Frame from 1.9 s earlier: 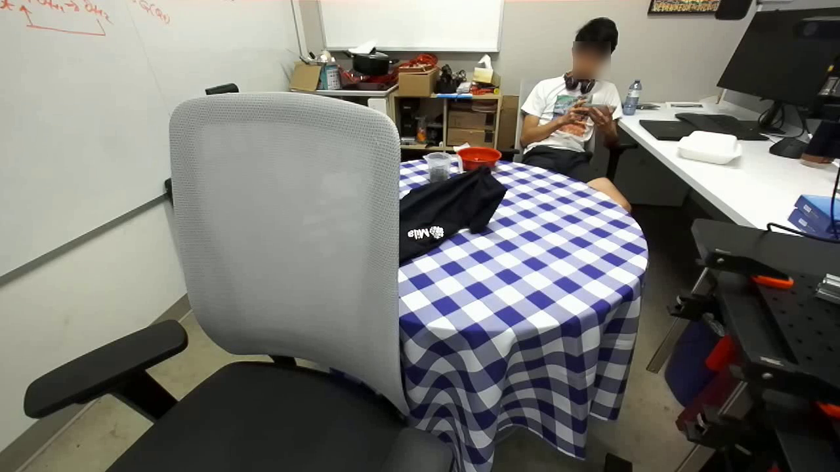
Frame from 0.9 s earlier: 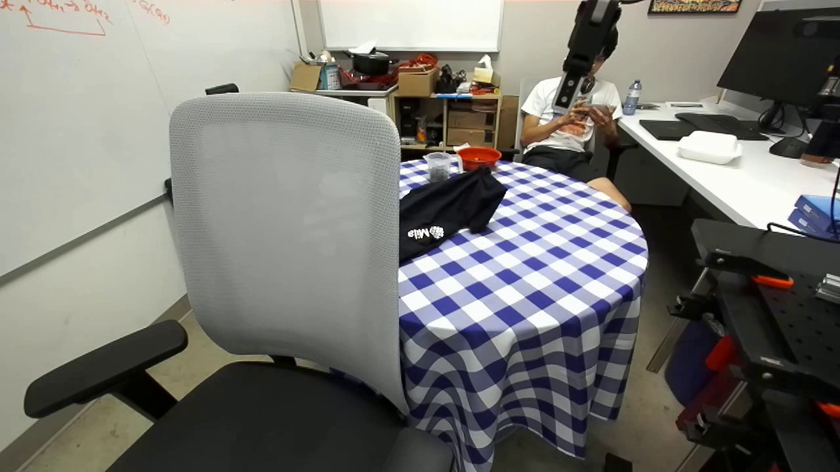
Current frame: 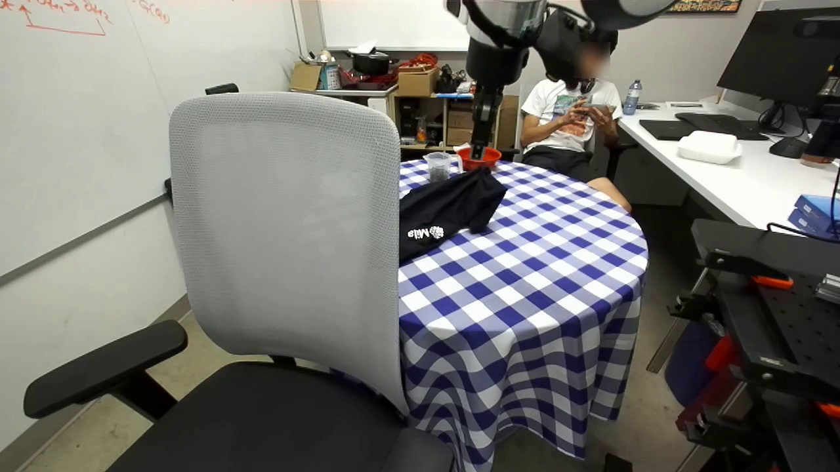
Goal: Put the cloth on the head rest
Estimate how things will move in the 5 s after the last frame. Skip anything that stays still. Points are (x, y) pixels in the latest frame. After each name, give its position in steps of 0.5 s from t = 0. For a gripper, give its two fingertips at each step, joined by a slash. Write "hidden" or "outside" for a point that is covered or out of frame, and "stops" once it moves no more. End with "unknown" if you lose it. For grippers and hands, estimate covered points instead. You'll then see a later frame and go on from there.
black cloth with white logo: (415, 215) (415, 215) (415, 215) (415, 215) (415, 215) (415, 215) (414, 215) (411, 213) (405, 205) (399, 197) (399, 199)
gripper: (480, 125)/(475, 158) (457, 159)/(450, 190) (440, 179)/(435, 209) (429, 192)/(422, 223) (430, 211)/(423, 240) (431, 223)/(424, 245) (426, 226)/(425, 231) (425, 214)/(424, 217) (418, 164)/(416, 166) (401, 131)/(398, 133) (412, 148)/(409, 150)

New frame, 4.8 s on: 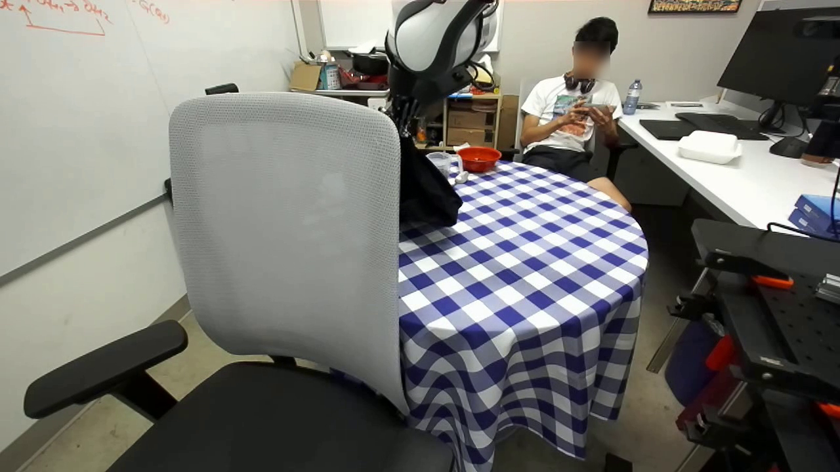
black cloth with white logo: (395, 193) (405, 208) (408, 211) stops
gripper: (401, 137)/(398, 138) (443, 164)/(441, 167) (485, 184)/(480, 198) (463, 173)/(449, 199) (441, 174)/(418, 196) (434, 181)/(405, 197) (432, 187)/(403, 203) (421, 170)/(389, 182) (408, 163)/(375, 173) (408, 176)/(375, 187) (413, 188)/(382, 203)

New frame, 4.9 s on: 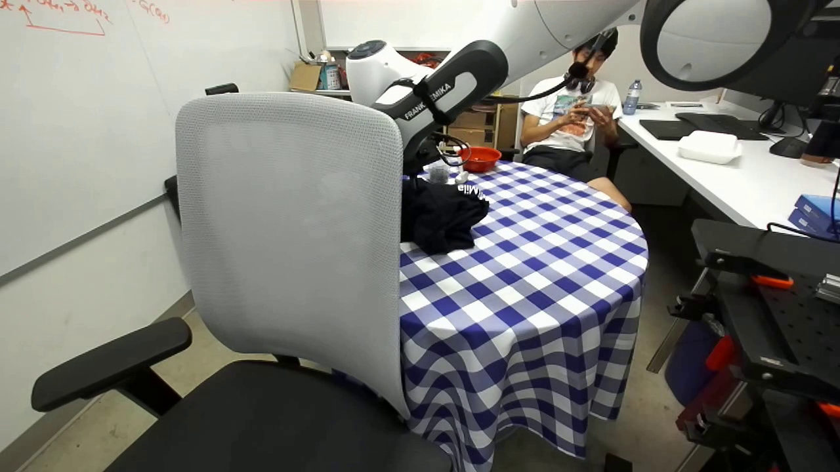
black cloth with white logo: (412, 215) (412, 215) (412, 215) (411, 213) (401, 204) (388, 193) (368, 175) (348, 158) (341, 147) (352, 149) (361, 172)
gripper: (413, 188)/(382, 202) (414, 182)/(384, 197) (418, 177)/(388, 194) (414, 183)/(398, 192) (402, 174)/(401, 174) (387, 124)/(386, 124) (354, 56)/(352, 57) (337, 32)/(335, 32) (337, 65)/(336, 66) (351, 51)/(350, 51) (364, 56)/(363, 57)

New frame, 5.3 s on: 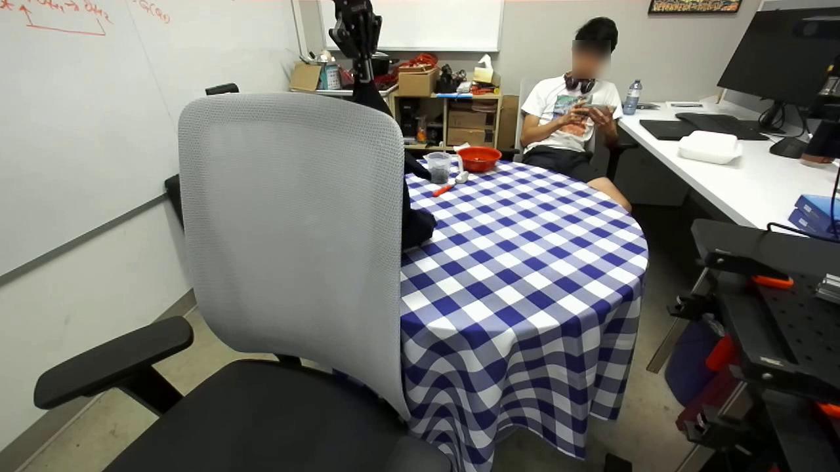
black cloth with white logo: (366, 187) (350, 129) (335, 119) (332, 125) (345, 129) (368, 148) (387, 199) (399, 231) (400, 237) stops
gripper: (370, 80)/(369, 81) outside outside outside outside (370, 22)/(369, 23) (417, 107)/(416, 108) (466, 183)/(464, 184) (483, 189)/(471, 202) (462, 144)/(436, 162) (470, 139)/(436, 159)

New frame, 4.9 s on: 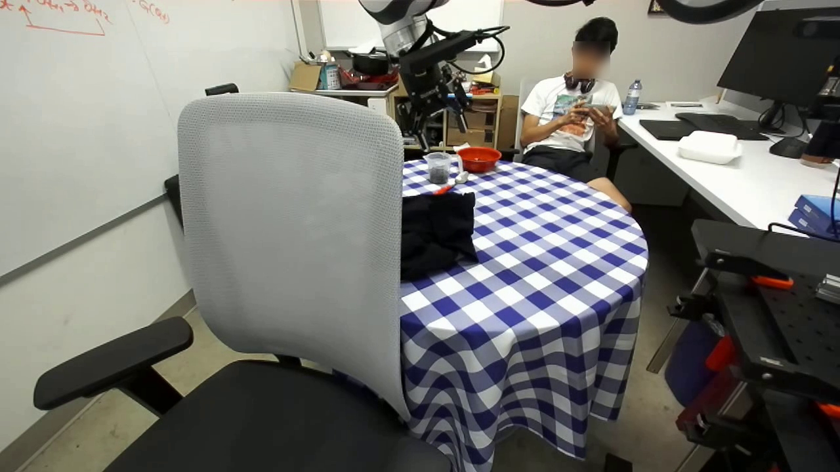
black cloth with white logo: (400, 237) (400, 237) (400, 237) (400, 237) (400, 237) (398, 233) (388, 219) (378, 195) (374, 175) (370, 154) (357, 131)
gripper: (466, 133)/(432, 151) (482, 169)/(447, 190) (469, 184)/(433, 194) (472, 201)/(437, 210) (463, 212)/(444, 216) (437, 201)/(436, 201) (403, 139)/(402, 139) (379, 60)/(377, 60) outside outside outside

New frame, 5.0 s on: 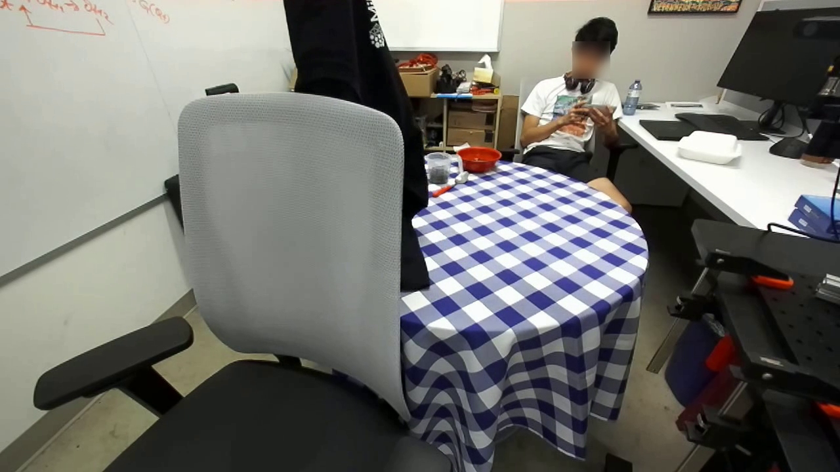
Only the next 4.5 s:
black cloth with white logo: (357, 131) (328, 115) (290, 105) (282, 144) (294, 169) stops
gripper: outside outside outside (200, 80)/(199, 82) (265, 183)/(261, 195) (248, 131)/(227, 169) (254, 37)/(219, 66) (327, 13)/(295, 27) (360, 12)/(326, 17) (400, 19)/(369, 25)

